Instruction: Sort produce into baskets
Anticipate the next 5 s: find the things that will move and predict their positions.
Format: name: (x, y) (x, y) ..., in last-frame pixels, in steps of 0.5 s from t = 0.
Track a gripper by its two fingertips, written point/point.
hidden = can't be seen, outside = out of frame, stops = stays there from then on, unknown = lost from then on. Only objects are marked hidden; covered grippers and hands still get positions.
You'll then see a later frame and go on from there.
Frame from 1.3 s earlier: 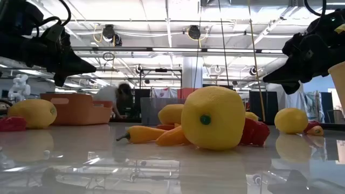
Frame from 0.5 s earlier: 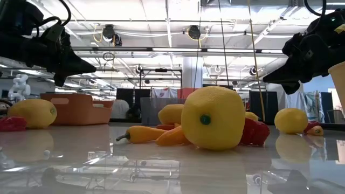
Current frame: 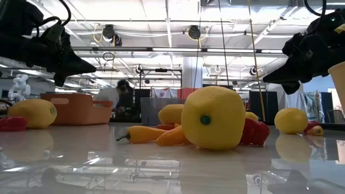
robot's left gripper: (95, 71)/(95, 71) (95, 71)/(95, 71) (95, 71)/(95, 71) (95, 71)/(95, 71) (96, 68)/(96, 68) (95, 46)/(95, 46) (103, 20)/(103, 20) (140, 6)/(138, 1) (184, 44)/(180, 30) (190, 89)/(186, 84) (188, 109)/(183, 113)
robot's right gripper: (263, 81)/(263, 81) (263, 81)/(263, 81) (263, 80)/(263, 80) (262, 80)/(262, 80) (259, 71)/(259, 71) (256, 43)/(256, 43) (242, 16)/(242, 16) (225, 11)/(225, 11) (237, 16)/(237, 16) (241, 26)/(241, 26) (240, 41)/(240, 41)

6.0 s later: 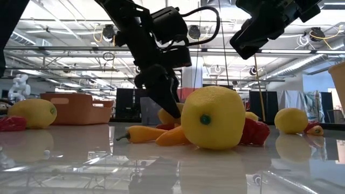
yellow lemon: (174, 115) (143, 67) (95, 82) (86, 91) (79, 98) (79, 98) hidden hidden hidden hidden hidden
robot's left gripper: (180, 112)/(177, 114) (142, 68)/(144, 65) (93, 84)/(100, 83) (80, 95)/(92, 95) (78, 96)/(90, 97) (78, 95)/(90, 97) (80, 93)/(94, 93) (96, 66)/(103, 54) (117, 42)/(115, 17) (128, 17)/outside (196, 20)/outside
robot's right gripper: (237, 42)/(237, 42) (233, 42)/(233, 42) (227, 37)/(227, 37) (228, 37)/(228, 37) (228, 37)/(228, 37) (228, 37)/(228, 37) (228, 37)/(228, 37) (228, 37)/(228, 37) (233, 30)/(233, 30) (247, 18)/(247, 18) (297, 22)/(297, 22)

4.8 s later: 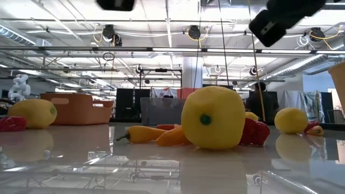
yellow lemon: (213, 118) (213, 118) (213, 118) (213, 118) (213, 118) (213, 118) (227, 118) (217, 118) (208, 107) (186, 50) (126, 32)
small orange pepper: (177, 136) (177, 136) (177, 136) (177, 136) (177, 136) (177, 136) (187, 137) (184, 136) (176, 135) stops
robot's left gripper: outside (199, 66)/(239, 35) (204, 80)/(244, 51) (203, 87)/(244, 60) (194, 95)/(250, 58) (186, 102)/(241, 69) (194, 126)/(260, 96) (193, 126)/(246, 106) (197, 118)/(230, 103) (176, 50)/(194, 33) (121, 27)/(129, 22)
robot's right gripper: (270, 17)/(270, 17) (321, 35)/(321, 35) (321, 37)/(321, 37) (321, 37)/(321, 37) (320, 38)/(320, 38) (320, 38)/(320, 38) (320, 38)/(320, 38) (320, 38)/(320, 38) (320, 38)/(320, 38) (319, 38)/(319, 38) (285, 7)/(285, 7)

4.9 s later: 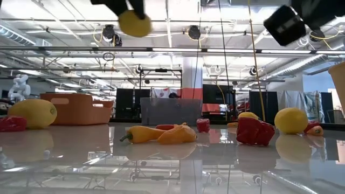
yellow lemon: (135, 24) (91, 64) (73, 89) hidden hidden hidden hidden hidden hidden hidden hidden
yellow lemon: (32, 114) (32, 114) (32, 114) (32, 114) (32, 114) (32, 114) (33, 114) (35, 114) (36, 114) (46, 102) (76, 79)
robot's left gripper: (130, 27)/(140, 20) (79, 64)/(85, 62) (69, 90)/(76, 90) (69, 94)/(78, 95) (86, 70)/(89, 61) (64, 68)/(46, 56) (56, 89)/(34, 79) (53, 106)/(26, 103) (52, 115)/(24, 117) (48, 114)/(31, 115) (98, 62)/(99, 59)
robot's right gripper: (304, 16)/(304, 16) (220, 12)/(220, 12) (203, 20)/(203, 20) (207, 40)/(207, 40) (207, 44)/(207, 44) (206, 46)/(206, 46) stops

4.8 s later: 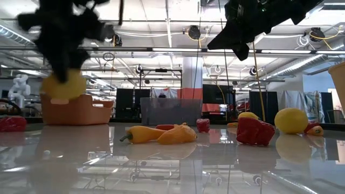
yellow lemon: (64, 85) (94, 71) hidden hidden hidden hidden hidden hidden hidden hidden hidden
yellow lemon: (248, 120) (248, 120) (248, 120) (248, 120) (248, 120) (248, 120) (248, 120) (248, 120) (248, 120) (235, 110) (202, 87)
robot's left gripper: (79, 85)/(69, 81) (96, 67)/(104, 67) (92, 84)/(101, 85) (93, 88)/(105, 88) (137, 68)/(144, 56) (159, 42)/(163, 23) (157, 39)/(162, 16) (124, 42)/(133, 28) (115, 42)/(123, 29) (100, 31)/(108, 20) (84, 25)/(91, 13)
robot's right gripper: (207, 48)/(207, 48) (207, 47)/(207, 47) (209, 43)/(209, 43) (209, 42)/(209, 42) (224, 55)/(224, 55) (245, 76)/(247, 78) (248, 94)/(248, 95) (249, 110)/(238, 108) (254, 120)/(243, 117) (250, 121)/(245, 119) (228, 99)/(226, 97)

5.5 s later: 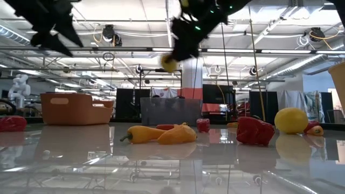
yellow lemon: (169, 63) (109, 58) (90, 77) hidden hidden hidden hidden hidden hidden hidden hidden
robot's left gripper: (72, 56)/(82, 48) (64, 53)/(73, 41) (63, 51)/(70, 37) (63, 51)/(70, 37) (69, 54)/(75, 39) (91, 48)/(96, 31) (99, 51)/(104, 33) (112, 59)/(117, 43) (116, 59)/(121, 42) (118, 57)/(123, 40) (118, 57)/(122, 39)
robot's right gripper: (162, 60)/(167, 63) (103, 54)/(111, 60) (83, 72)/(95, 78) (88, 72)/(104, 80) (149, 58)/(158, 65) (200, 42)/(201, 49) (245, 61)/(252, 67) (260, 79)/(277, 83) (266, 90)/(287, 94) (273, 107)/(298, 111) (272, 115)/(298, 120)

